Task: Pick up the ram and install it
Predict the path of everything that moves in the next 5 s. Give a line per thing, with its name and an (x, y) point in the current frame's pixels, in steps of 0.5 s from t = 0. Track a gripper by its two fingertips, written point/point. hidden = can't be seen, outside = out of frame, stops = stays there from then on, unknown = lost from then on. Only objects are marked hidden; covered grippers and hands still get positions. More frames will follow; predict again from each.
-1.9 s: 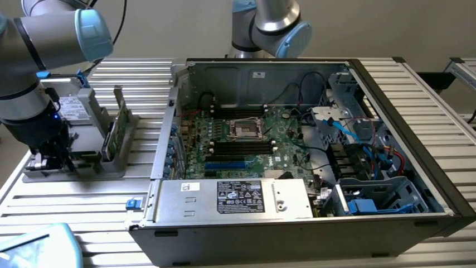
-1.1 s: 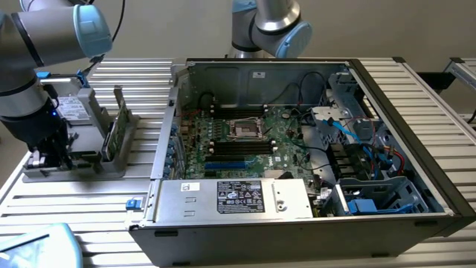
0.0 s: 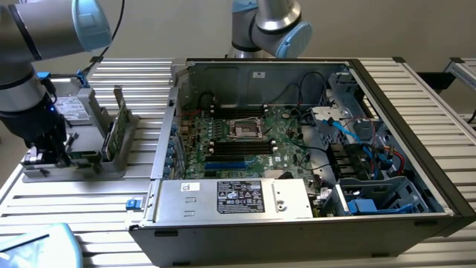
green RAM stick: (56, 163) (55, 162) (53, 160) (52, 158) (50, 156) (48, 153) (47, 150) (49, 147) (51, 145) (56, 140) (61, 137)
gripper: (64, 163)/(63, 165) (63, 162)/(62, 164) (62, 161)/(61, 162) (60, 159)/(60, 161) (58, 156)/(57, 158) (57, 153)/(56, 154) (56, 149)/(56, 151) (58, 146)/(58, 148) (63, 144)/(62, 146) (66, 140)/(65, 141) (72, 137)/(72, 138)

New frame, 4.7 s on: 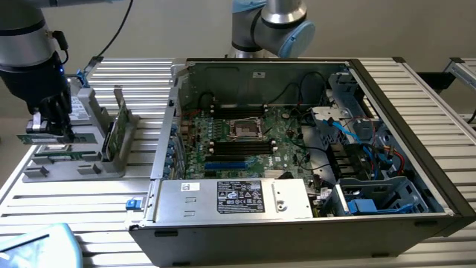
green RAM stick: (57, 138) (64, 135) (70, 131) (75, 127) (80, 122) (85, 118) (90, 113) (96, 111) (103, 108) (111, 106) (119, 105)
gripper: (68, 138)/(68, 140) (75, 135)/(75, 137) (81, 132)/(81, 133) (87, 127)/(87, 129) (92, 122)/(91, 124) (98, 118)/(97, 119) (102, 113)/(102, 115) (109, 110)/(108, 112) (116, 108)/(116, 110) (124, 106)/(124, 108) (132, 105)/(132, 106)

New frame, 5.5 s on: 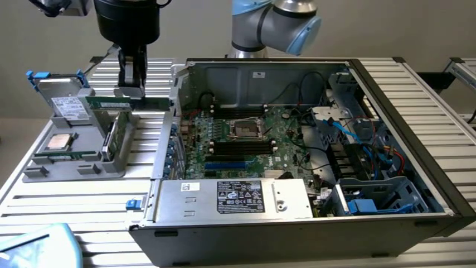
green RAM stick: (128, 103) (135, 103) (142, 102) (150, 100) (160, 100) (169, 99) (178, 98) (188, 97) (198, 96) (210, 95) (222, 95)
gripper: (141, 104)/(141, 105) (148, 103)/(148, 105) (155, 102)/(155, 104) (162, 102)/(162, 103) (171, 101)/(171, 102) (180, 100)/(180, 101) (189, 99)/(189, 100) (198, 97)/(198, 99) (209, 97)/(209, 98) (221, 96)/(221, 98) (233, 96)/(233, 97)

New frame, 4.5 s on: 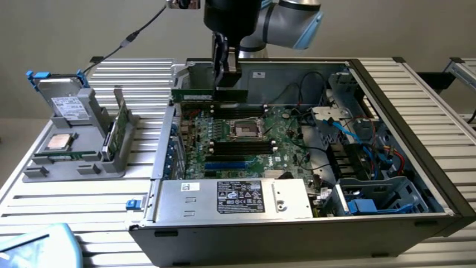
green RAM stick: (210, 95) (222, 95) (231, 96) (236, 96) (239, 98) (242, 100) (244, 102) (245, 103) (246, 105) stops
gripper: (221, 96)/(221, 98) (233, 96)/(233, 97) (242, 96)/(242, 97) (246, 97)/(246, 98) (248, 99)/(249, 100) (251, 101)/(251, 102) (252, 102)/(253, 103) (253, 104)/(253, 105) (253, 105)/(253, 107) stops

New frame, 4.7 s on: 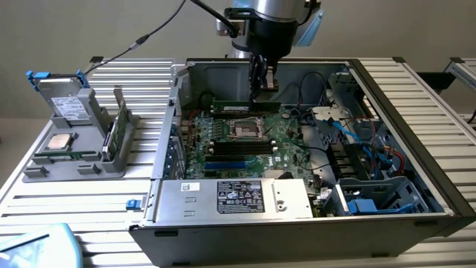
green RAM stick: (247, 107) (247, 108) (247, 108) (248, 109) (247, 110) (247, 112) (246, 115) (245, 117) (245, 120) (244, 123) (243, 127)
gripper: (254, 107)/(254, 108) (255, 108)/(255, 110) (255, 109)/(256, 110) (255, 109)/(256, 110) (255, 109)/(256, 110) (255, 110)/(255, 112) (254, 114)/(254, 115) (252, 117)/(252, 118) (251, 120)/(251, 121) (250, 123)/(250, 124) (250, 126)/(250, 127)

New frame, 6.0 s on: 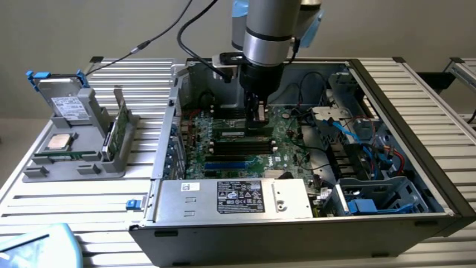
green RAM stick: (242, 132) (242, 135) (242, 137) (242, 138) (242, 140) (242, 141) (242, 142) stops
gripper: (249, 132)/(249, 133) (249, 135)/(249, 136) (249, 137)/(249, 138) (248, 138)/(249, 139) (250, 139)/(250, 140) (250, 140)/(250, 141) (250, 141)/(250, 143) stops

